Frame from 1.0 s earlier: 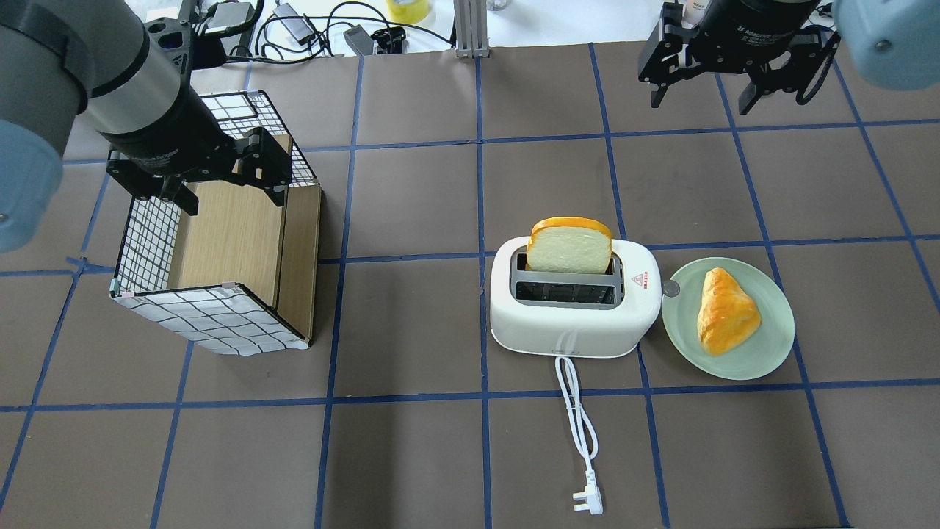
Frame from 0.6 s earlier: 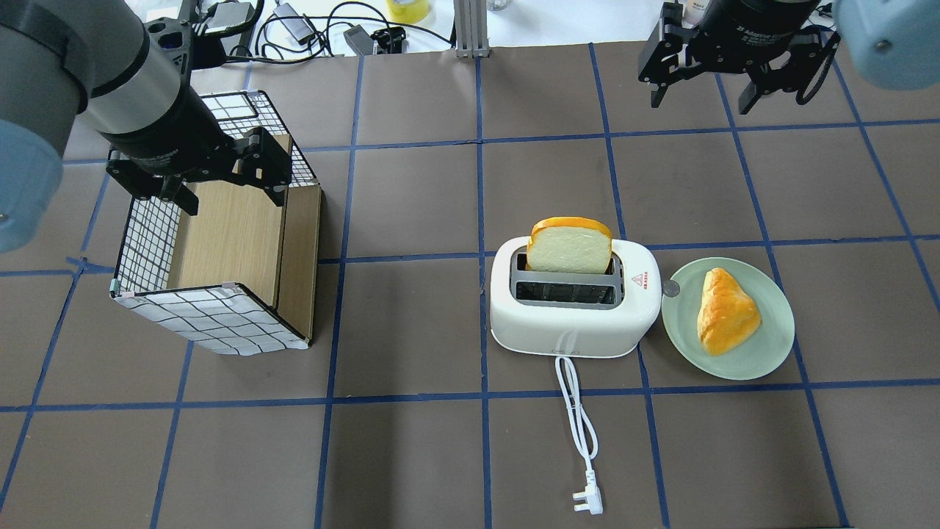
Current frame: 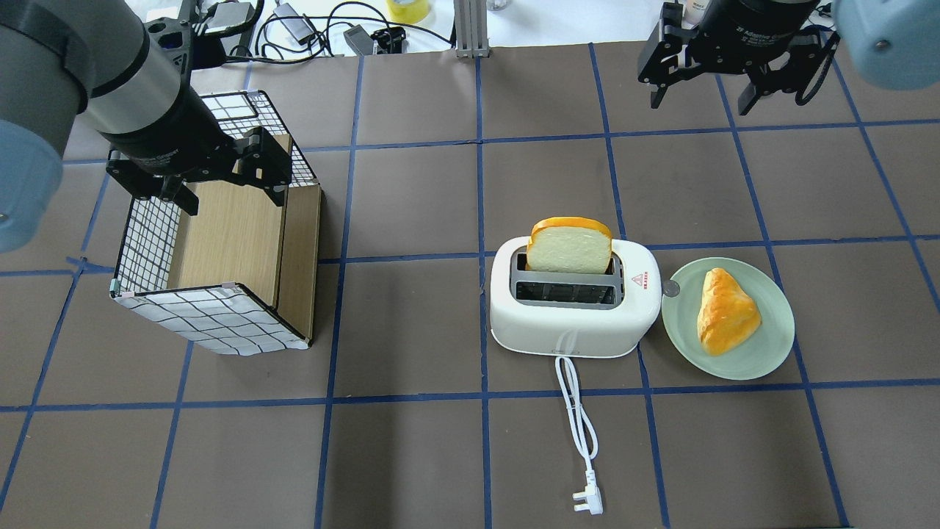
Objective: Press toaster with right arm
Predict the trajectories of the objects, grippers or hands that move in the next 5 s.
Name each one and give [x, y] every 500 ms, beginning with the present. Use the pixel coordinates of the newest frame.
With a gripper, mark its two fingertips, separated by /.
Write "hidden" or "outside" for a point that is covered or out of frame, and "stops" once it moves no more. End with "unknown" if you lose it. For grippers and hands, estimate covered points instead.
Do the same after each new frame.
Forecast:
robot's right gripper: [659, 101]/[740, 108] [660, 103]/[741, 111] [676, 136]/[751, 145] [730, 196]/[734, 198] [706, 209]/[707, 209] [688, 229]/[688, 229] [687, 244]/[687, 244] [682, 258]/[682, 259] [677, 269]/[677, 269] [675, 273]/[675, 273] [674, 278]/[674, 278]

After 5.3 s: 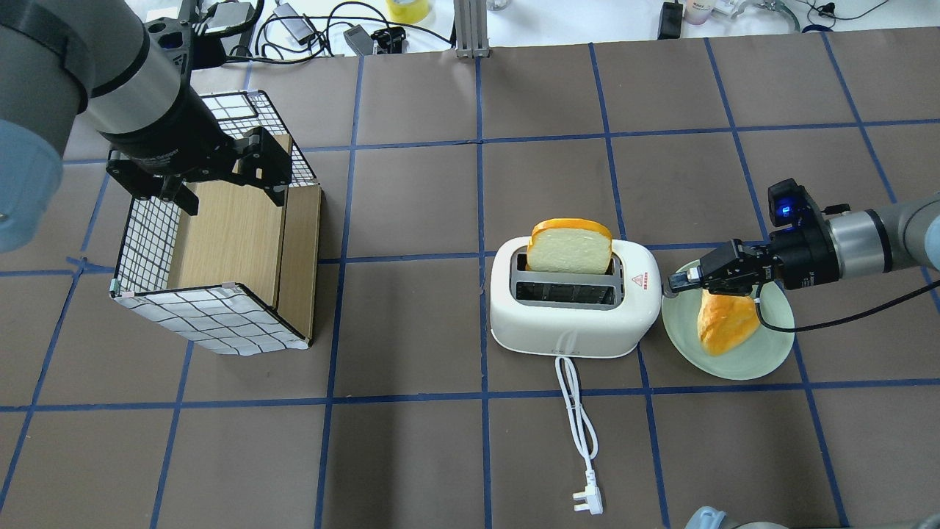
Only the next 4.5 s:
robot's right gripper: [671, 282]/[671, 282] [672, 285]/[672, 285] [670, 293]/[670, 293] [671, 300]/[671, 300] [666, 302]/[666, 303] [682, 279]/[682, 279] [714, 217]/[714, 217] [697, 177]/[702, 179] [675, 152]/[709, 158] [654, 102]/[734, 112]

